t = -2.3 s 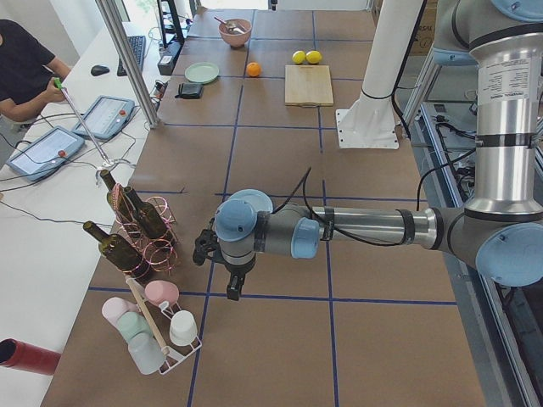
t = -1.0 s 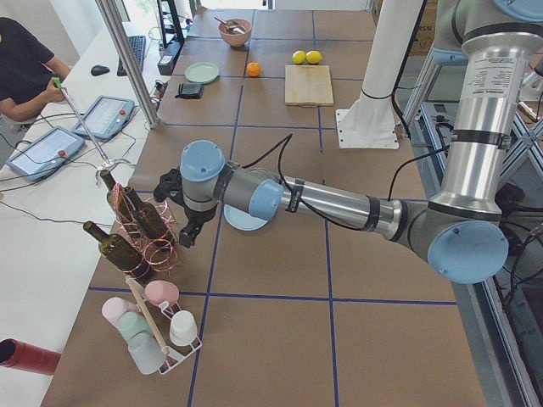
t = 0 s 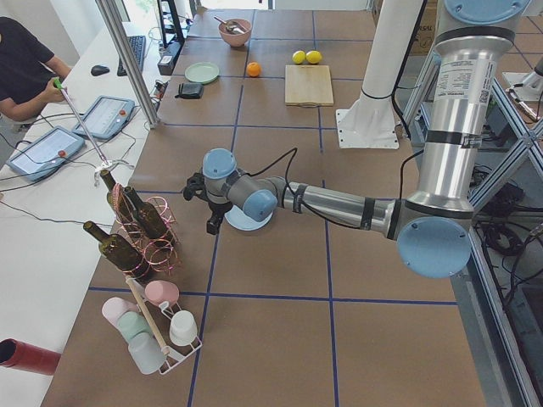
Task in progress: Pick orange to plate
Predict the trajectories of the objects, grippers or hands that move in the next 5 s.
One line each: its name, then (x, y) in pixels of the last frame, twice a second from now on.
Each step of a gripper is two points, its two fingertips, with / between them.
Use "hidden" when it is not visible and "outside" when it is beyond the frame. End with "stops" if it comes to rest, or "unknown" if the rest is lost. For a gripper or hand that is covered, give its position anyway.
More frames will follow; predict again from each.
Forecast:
light blue plate: (248, 210) (248, 210) (248, 210) (248, 210) (248, 210) (249, 208) (251, 204) (240, 165) (230, 123) (242, 120) (253, 118)
robot's left gripper: (216, 231)/(228, 210) (237, 237)/(243, 215) (243, 236)/(247, 215) (241, 236)/(245, 217) (244, 236)/(247, 220) (247, 235)/(249, 222) (249, 225)/(249, 224) (245, 195)/(245, 194) (238, 134)/(238, 134) (260, 122)/(260, 121) (259, 131)/(259, 130)

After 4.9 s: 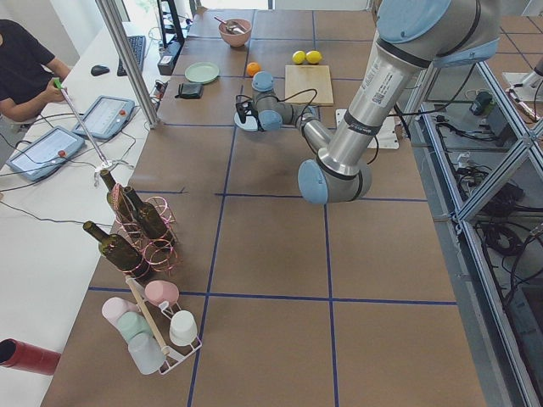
robot's left gripper: (260, 130)/(260, 129) (258, 136)/(256, 131) (248, 131)/(244, 114) (236, 124)/(236, 106) (232, 122)/(232, 104) stops
robot's right gripper: outside outside (259, 1)/outside (259, 26)/(261, 19) (251, 51)/(253, 44) (246, 62)/(248, 54) (247, 70)/(248, 61) (250, 71)/(252, 63) (252, 74)/(254, 65) (249, 71)/(252, 65) (239, 71)/(243, 66)

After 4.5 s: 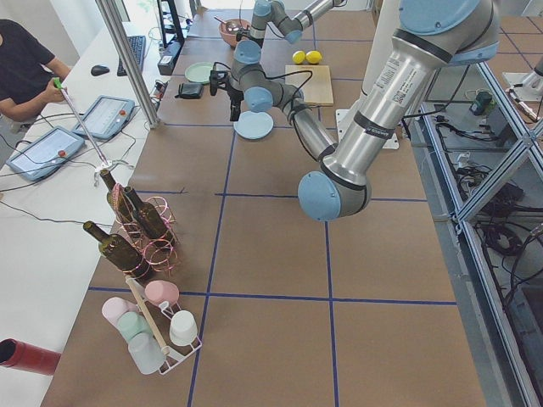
robot's left gripper: (232, 121)/(232, 101) (232, 121)/(233, 102) (227, 127)/(228, 107) (220, 137)/(222, 118) (217, 146)/(220, 127) (215, 148)/(219, 128) (215, 148)/(218, 128) (210, 150)/(213, 130) (206, 142)/(210, 122) (196, 164)/(199, 143) (187, 206)/(198, 185)
robot's right gripper: (249, 71)/(252, 65) (239, 72)/(243, 66) (232, 89)/(236, 83) (230, 106)/(235, 99) (237, 114)/(242, 107) (243, 119)/(249, 110) (235, 107)/(242, 99) (225, 78)/(230, 69) (228, 55)/(231, 47) (231, 41)/(231, 33) (245, 22)/(244, 16)

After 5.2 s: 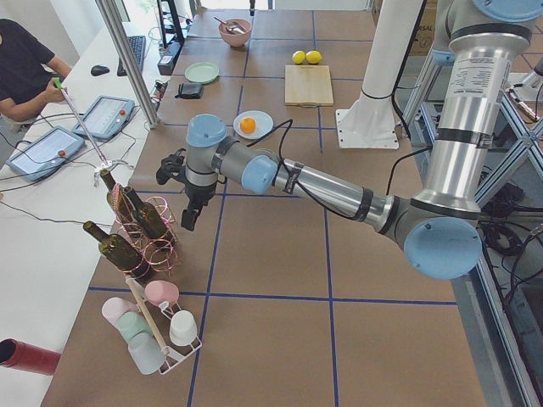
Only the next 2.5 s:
robot's left gripper: (190, 227)/(203, 204) (208, 274)/(222, 246) (235, 308)/(244, 276) (241, 317)/(248, 284) stops
robot's right gripper: (251, 16)/(251, 11) (264, 11)/(263, 8) (268, 8)/(267, 5) (269, 7)/(269, 4) stops

